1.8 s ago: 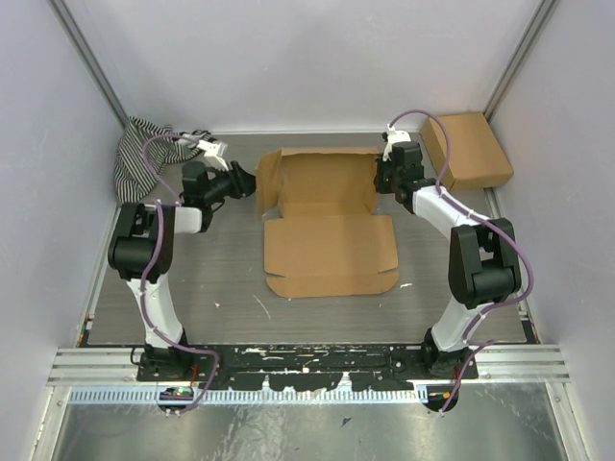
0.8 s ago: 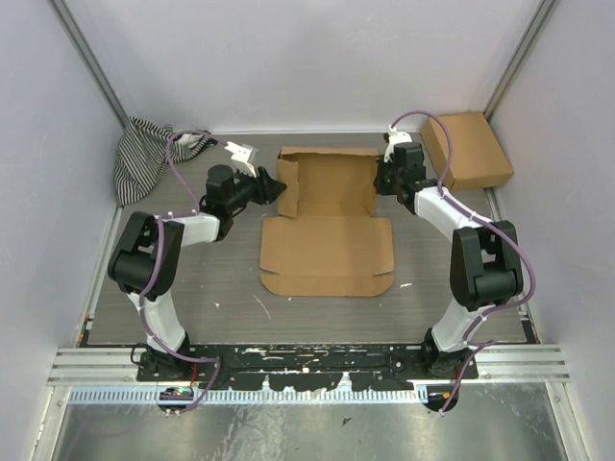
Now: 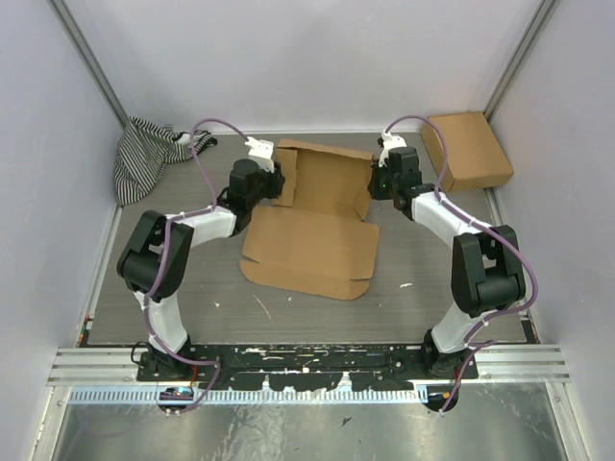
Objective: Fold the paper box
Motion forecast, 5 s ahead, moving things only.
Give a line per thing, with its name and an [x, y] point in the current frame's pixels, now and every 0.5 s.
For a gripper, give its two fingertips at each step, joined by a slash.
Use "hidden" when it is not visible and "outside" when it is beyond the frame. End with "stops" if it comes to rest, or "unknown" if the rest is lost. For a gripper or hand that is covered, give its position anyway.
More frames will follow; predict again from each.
brown foldable paper box: [315, 221] [310, 222] [305, 223] [302, 226] [300, 230] [301, 223] [303, 216] [308, 214] [313, 216] [317, 218] [317, 220]
robot's left gripper: [273, 175]/[283, 177] [277, 173]/[282, 174] [272, 171]/[272, 171] [258, 183]/[258, 183] [239, 183]/[262, 183] [227, 197]/[250, 196] [216, 208]/[238, 206] [222, 217]/[241, 215] [231, 219]/[246, 218] [236, 221]/[249, 221] [238, 222]/[251, 222]
robot's right gripper: [369, 188]/[371, 188] [368, 189]/[369, 188] [363, 191]/[364, 190] [355, 192]/[356, 192] [352, 190]/[353, 190] [340, 185]/[356, 186] [349, 178]/[363, 181] [348, 175]/[355, 176] [363, 184]/[363, 184] [366, 195]/[378, 195] [369, 157]/[385, 158]

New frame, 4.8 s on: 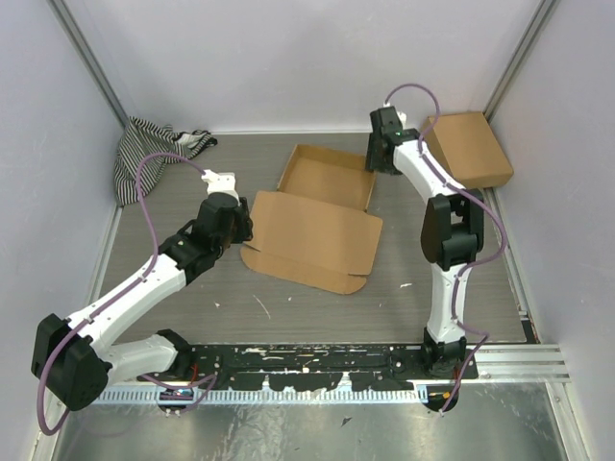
brown foldable paper box: [317, 220] [317, 220] [317, 220] [315, 205] [314, 180] [322, 205] [321, 208] [321, 208] [321, 193] [319, 212] [315, 221]
robot's left gripper: [237, 222]/[250, 221] [239, 222]/[252, 222] [240, 225]/[252, 224] [243, 227]/[255, 227] [250, 228]/[265, 227] [251, 231]/[254, 231] [240, 171]/[265, 166] [254, 188]/[273, 191] [266, 204]/[266, 204] [264, 236]/[264, 236] [231, 224]/[262, 221]
robot's right gripper: [373, 172]/[390, 173] [357, 158]/[375, 156] [353, 159]/[371, 153] [361, 159]/[369, 157] [341, 236]/[353, 235] [350, 194]/[361, 194] [338, 236]/[360, 240] [349, 226]/[371, 229] [351, 219]/[371, 222] [366, 201]/[384, 207] [380, 194]/[400, 204]

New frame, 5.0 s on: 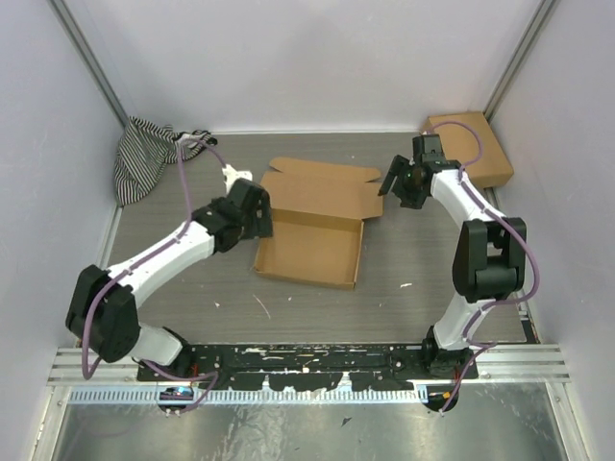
robot's left gripper: [233, 228]/[264, 226] [227, 189]/[248, 182] [248, 187]/[265, 181] [257, 184]/[270, 179] [244, 191]/[261, 188] [253, 187]/[266, 184] [250, 191]/[264, 187] [254, 198]/[268, 193] [262, 187]/[270, 184] [270, 183]/[279, 179] [269, 183]/[274, 183]
robot's right gripper: [380, 195]/[400, 205] [369, 201]/[383, 209] [369, 195]/[372, 196] [364, 187]/[365, 188] [364, 188]/[365, 188] [365, 186]/[365, 186] [363, 181]/[364, 181] [363, 183]/[364, 183] [367, 183]/[368, 183] [364, 184]/[365, 184] [362, 185]/[363, 185]

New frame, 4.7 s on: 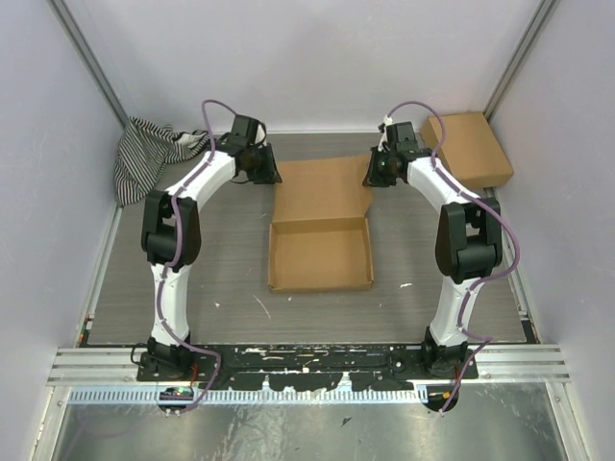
brown foldable paper box: [321, 223] [314, 223] [308, 223] [307, 213] [307, 201] [307, 200] [306, 199] [306, 199] [303, 194] [303, 185] [309, 182]
robot's left gripper: [275, 182]/[280, 180] [269, 188]/[269, 188] [261, 176]/[261, 176] [255, 173]/[255, 173] [252, 165]/[252, 165] [251, 164]/[251, 164] [251, 163]/[251, 163] [252, 163]/[252, 163] [242, 152]/[261, 154] [230, 99]/[255, 105] [238, 154]/[259, 159]
robot's right gripper: [364, 184]/[365, 184] [361, 186]/[364, 187] [359, 175]/[368, 176] [362, 168]/[381, 169] [361, 167]/[378, 165] [361, 157]/[377, 155] [358, 158]/[368, 156] [356, 158]/[358, 158] [358, 165]/[358, 165] [360, 151]/[360, 151] [364, 146]/[364, 146]

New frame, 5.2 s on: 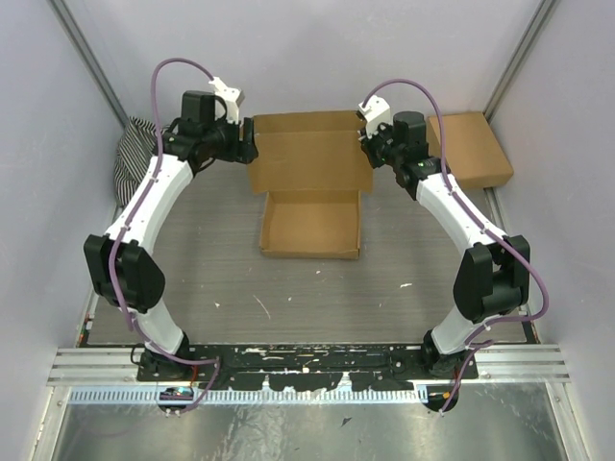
brown foldable paper box: [310, 181] [309, 181] [307, 184] [309, 182] [307, 180] [306, 180] [305, 180] [307, 179] [312, 178] [311, 182] [308, 198]
robot's left gripper: [234, 148]/[256, 153] [241, 150]/[256, 153] [252, 150]/[252, 150] [257, 149]/[257, 149] [254, 147]/[254, 147] [255, 146]/[255, 146] [256, 146]/[256, 146] [255, 148]/[255, 148] [263, 147]/[263, 147] [268, 151]/[268, 151] [265, 178]/[265, 178]
robot's right gripper: [363, 146]/[364, 146] [361, 147]/[361, 147] [358, 146]/[361, 144] [358, 153]/[365, 149] [376, 154]/[386, 149] [368, 148]/[378, 143] [359, 158]/[363, 156] [351, 156]/[351, 156] [356, 151]/[356, 151] [357, 159]/[358, 159] [358, 178]/[359, 178]

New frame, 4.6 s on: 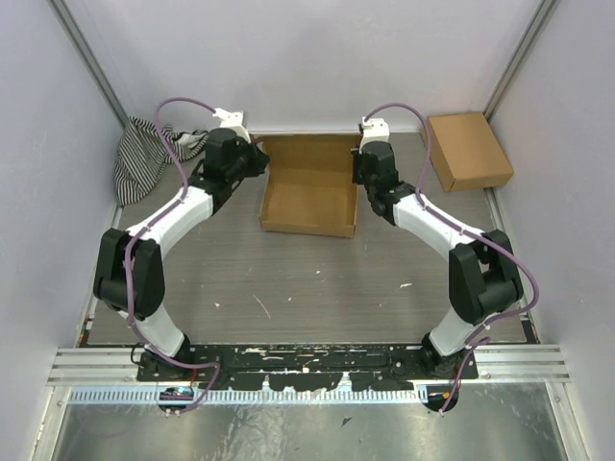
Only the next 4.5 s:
brown foldable paper box: [309, 184] [308, 203] [307, 210] [305, 211] [304, 211] [302, 209] stops
robot's left gripper: [268, 159]/[268, 159] [259, 185]/[268, 185] [240, 224]/[261, 224] [232, 231]/[257, 229] [250, 217]/[274, 216] [256, 204]/[277, 204] [237, 199]/[262, 196] [241, 223]/[264, 221] [250, 227]/[271, 226] [255, 235]/[271, 234]
robot's right gripper: [357, 163]/[358, 163] [354, 188]/[357, 187] [355, 233]/[366, 231] [351, 231]/[374, 231] [348, 212]/[368, 214] [334, 199]/[347, 200] [343, 195]/[364, 198] [342, 228]/[361, 229] [339, 232]/[356, 232] [338, 238]/[349, 237]

